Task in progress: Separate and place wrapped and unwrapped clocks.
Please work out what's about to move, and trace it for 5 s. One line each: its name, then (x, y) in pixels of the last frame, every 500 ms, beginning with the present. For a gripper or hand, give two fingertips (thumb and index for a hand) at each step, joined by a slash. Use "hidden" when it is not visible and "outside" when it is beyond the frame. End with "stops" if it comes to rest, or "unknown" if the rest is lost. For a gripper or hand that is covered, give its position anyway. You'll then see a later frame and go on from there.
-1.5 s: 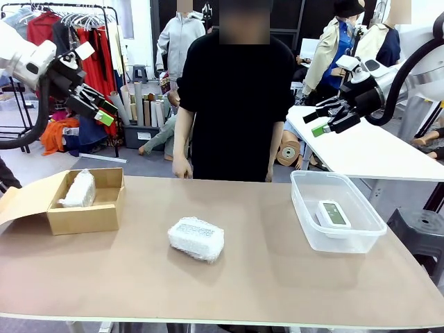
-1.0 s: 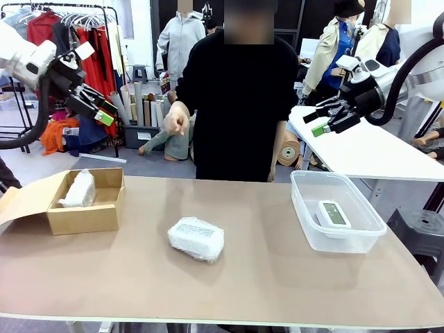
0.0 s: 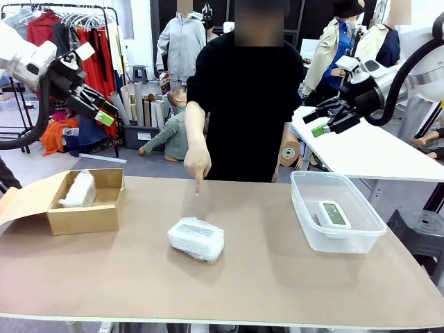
hand on the left: (205, 175)/(197, 195) (204, 173)/(196, 192) (202, 171)/(195, 190) (203, 170)/(195, 188) stops
robot's left gripper: (111, 122)/(116, 111) (111, 122)/(116, 111) (111, 122)/(116, 111) (111, 122)/(116, 111) (112, 122)/(117, 111) (120, 123)/(129, 112) (126, 143)/(151, 127) (117, 181)/(152, 164) (116, 187)/(151, 169) (116, 187)/(151, 170) (114, 210)/(152, 193)

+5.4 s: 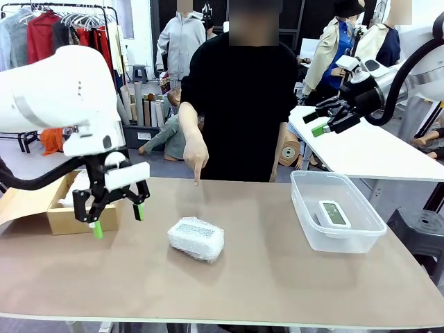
hand on the left: (203, 167)/(196, 185) (202, 168)/(195, 186) (202, 169)/(194, 186) (203, 169)/(195, 186) (204, 169)/(196, 185) (205, 169)/(198, 185) (205, 168)/(197, 185) (209, 164)/(202, 178) (210, 163)/(205, 174) (202, 168)/(198, 175) (201, 166)/(200, 171)
robot's left gripper: (101, 236)/(140, 219) (105, 246)/(135, 228) (130, 233)/(148, 213) (142, 226)/(156, 205) (148, 226)/(162, 205) (168, 233)/(178, 211) (181, 233)/(189, 211) (184, 236)/(192, 214) (184, 239)/(193, 218) (186, 245)/(194, 224) (187, 244)/(195, 226)

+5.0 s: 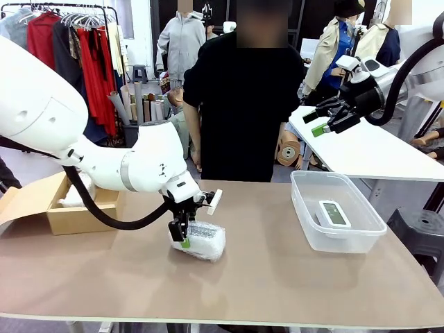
bubble-wrapped clock: (198, 241) (199, 225) (196, 182) (210, 160) (217, 146) (218, 146) (218, 146) (218, 146) (219, 142) (202, 111) (173, 86)
robot's left gripper: (187, 244)/(195, 226) (189, 232)/(197, 215) (186, 187)/(193, 171) (202, 162)/(208, 147) (207, 147)/(213, 133) (207, 147)/(214, 134) (208, 147)/(214, 134) (208, 147)/(214, 134) (210, 143)/(215, 129) (199, 111)/(204, 97) (167, 88)/(171, 72)

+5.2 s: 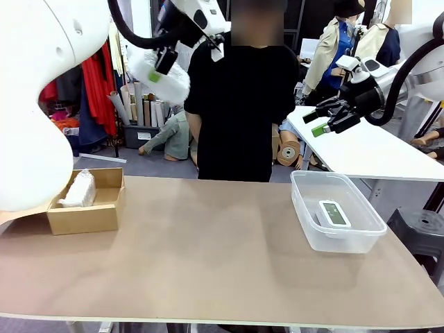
bubble-wrapped clock: (159, 77) (116, 71) (112, 68) (112, 64) (112, 65) (112, 66) (93, 64) (69, 66) (52, 79) (46, 97) (46, 106)
robot's left gripper: (153, 80)/(154, 62) (114, 76)/(107, 57) (110, 76)/(99, 57) (112, 69)/(96, 51) (113, 72)/(97, 53) (113, 72)/(97, 53) (99, 73)/(79, 55) (74, 69)/(47, 49) (67, 90)/(32, 76) (59, 104)/(23, 93) (66, 111)/(29, 104)

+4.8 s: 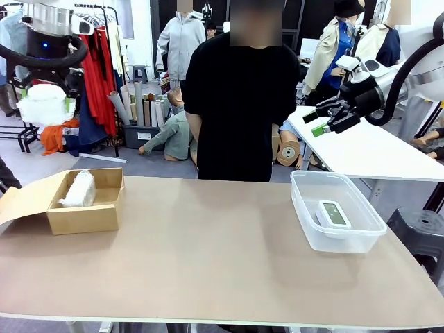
bubble-wrapped clock: (46, 105) (49, 110) (58, 133) (68, 161) (73, 173) (82, 178) (94, 177) (95, 179) (98, 181) (100, 185) (101, 190)
robot's left gripper: (65, 110)/(28, 104) (66, 112)/(30, 105) (75, 129)/(41, 133) (85, 164)/(54, 173) (89, 174)/(60, 183) (90, 175)/(61, 183) (104, 176)/(79, 182) (106, 177)/(82, 183) (107, 181)/(84, 186) (109, 185)/(86, 191) (111, 190)/(88, 196)

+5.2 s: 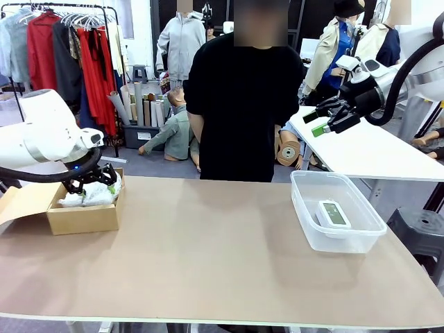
robot's left gripper: (112, 192)/(89, 198) (110, 195)/(87, 200) (110, 195)/(87, 200) (112, 193)/(84, 200) (115, 189)/(88, 196) (118, 181)/(91, 186) (115, 179)/(86, 183) (115, 180)/(87, 183) (115, 180)/(87, 183) (123, 181)/(94, 186) (138, 157)/(117, 167)

